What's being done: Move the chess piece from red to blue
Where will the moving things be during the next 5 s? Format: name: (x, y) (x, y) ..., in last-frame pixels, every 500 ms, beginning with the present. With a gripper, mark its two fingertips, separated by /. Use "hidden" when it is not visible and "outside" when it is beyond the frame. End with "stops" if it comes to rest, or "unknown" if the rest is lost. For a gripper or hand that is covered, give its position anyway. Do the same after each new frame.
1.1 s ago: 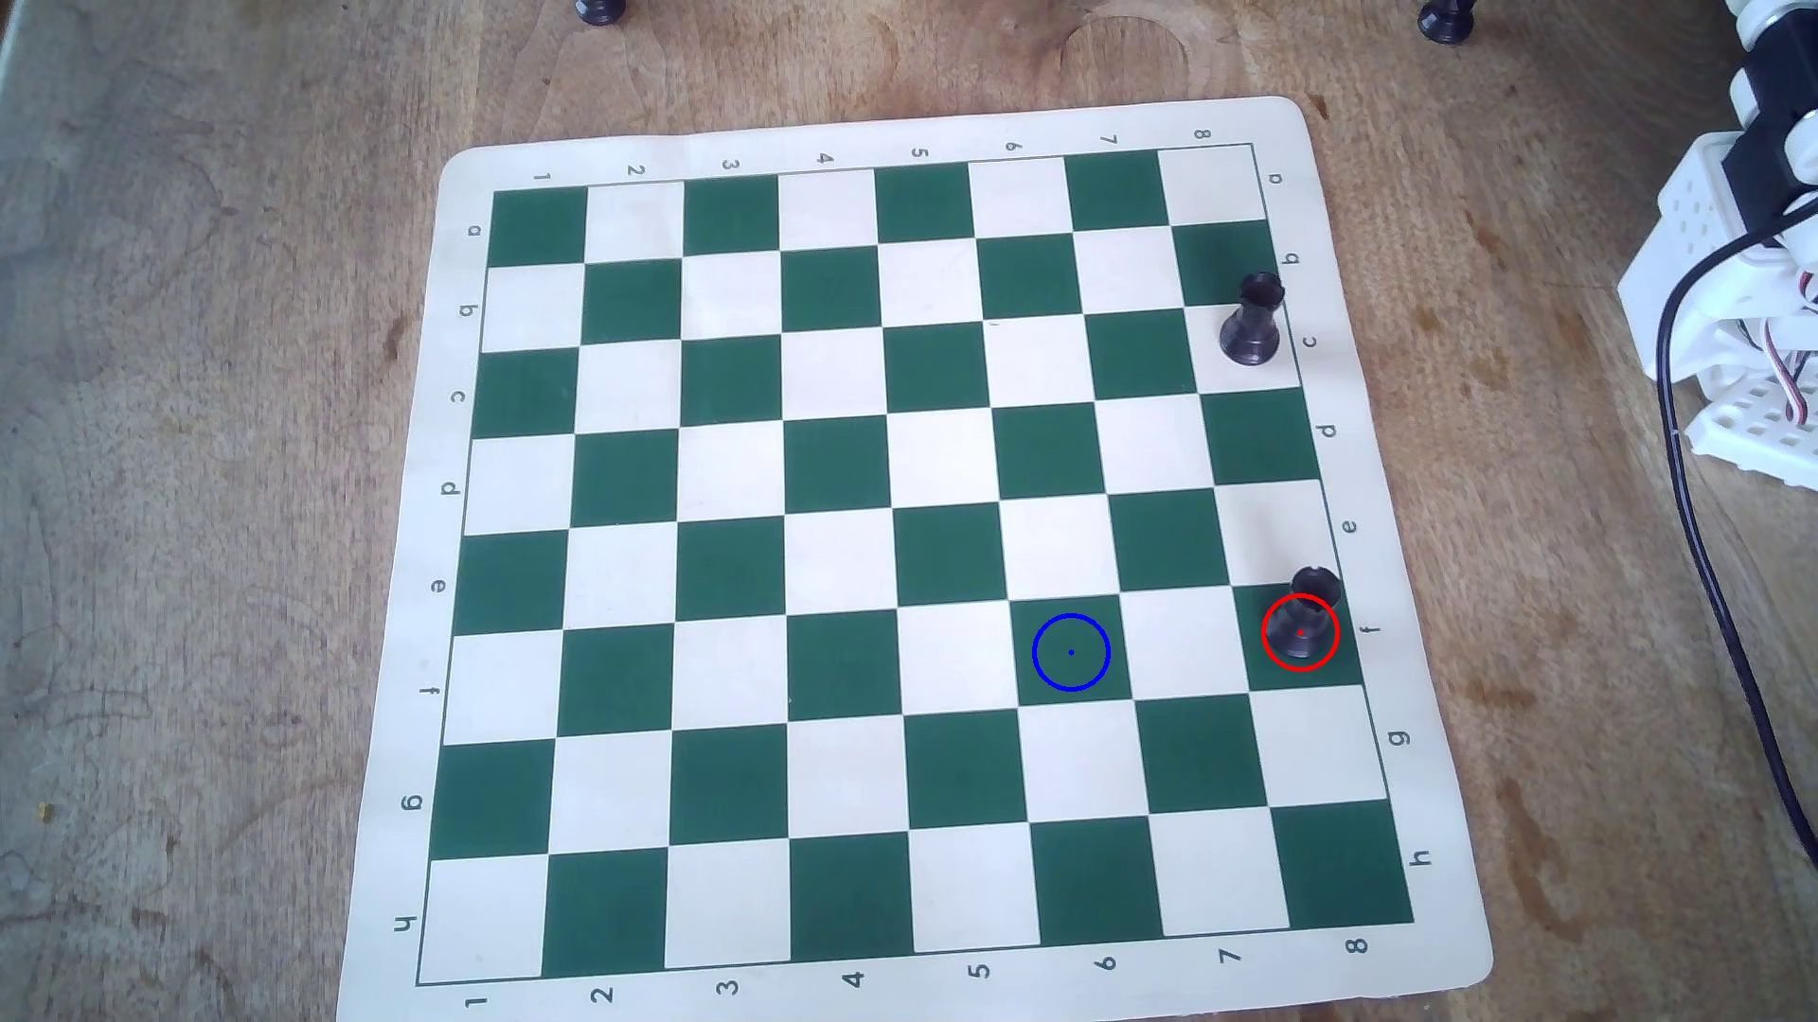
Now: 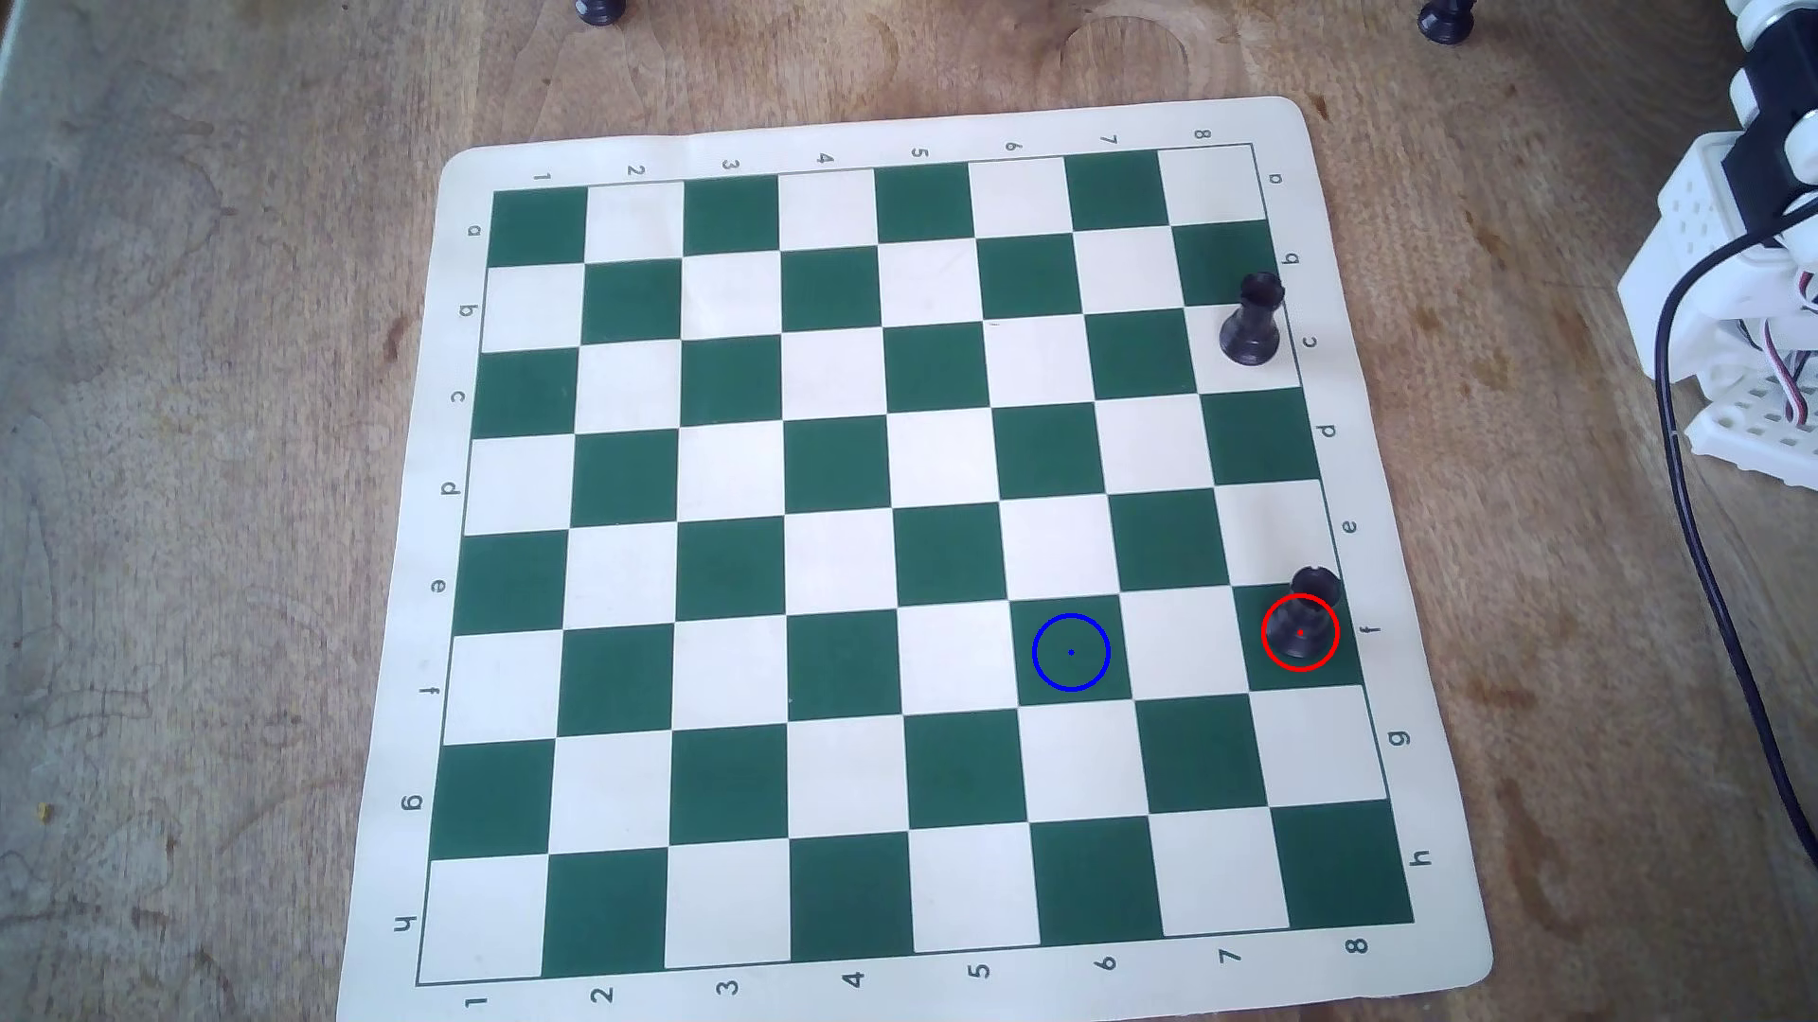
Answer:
gripper: outside outside outside outside outside outside (1438, 383)/(1423, 253) (1500, 462)/(1470, 322) (1372, 551)/(1357, 423) (1375, 620)/(1356, 491) (1296, 617)/(1287, 493)

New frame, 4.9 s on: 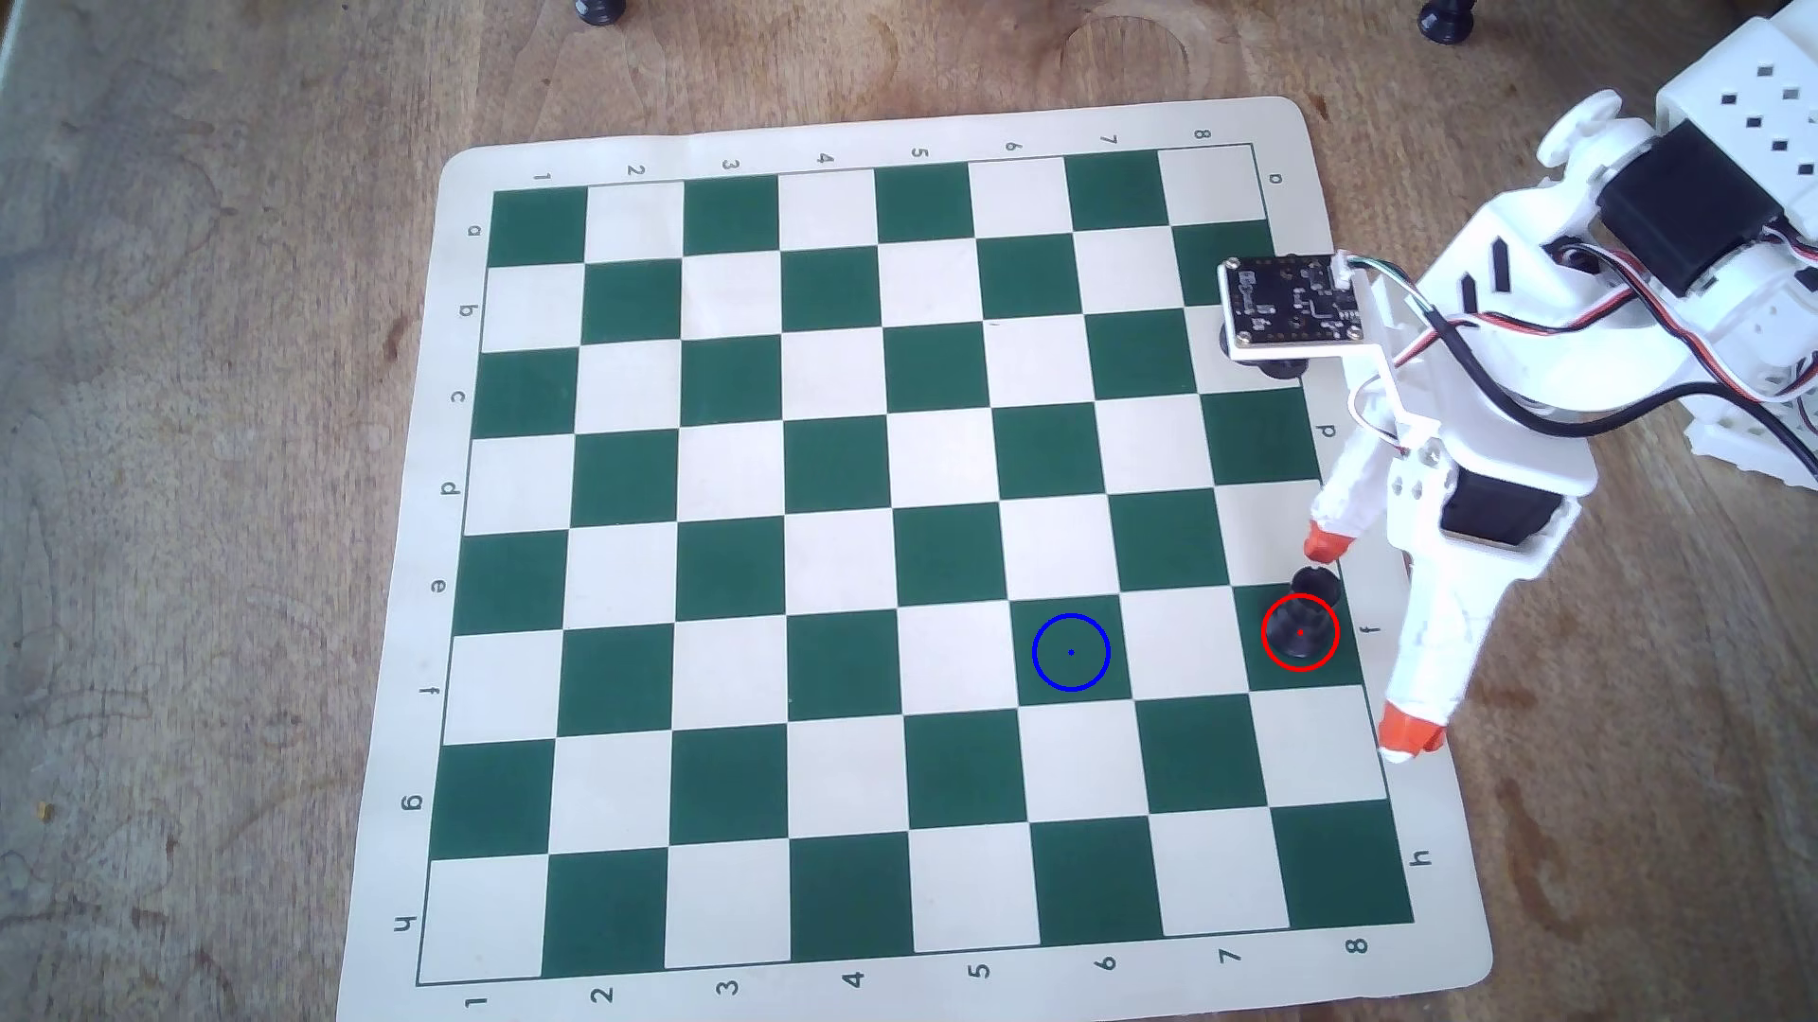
black rook: (1304, 616) (1304, 616) (1304, 616) (1301, 602) (1321, 556) (1205, 571) (1135, 594) (1095, 624) (1071, 642) stops
gripper: (1307, 617)/(1296, 492) (1290, 626)/(1285, 545) (1288, 635)/(1284, 567) (1273, 638)/(1273, 622) (1291, 604)/(1290, 588) (1216, 570)/(1215, 553) (1040, 633)/(1043, 616) (1040, 671)/(1043, 654) (1032, 682)/(1046, 608) (965, 572)/(1002, 456) (1253, 356)/(1244, 290)

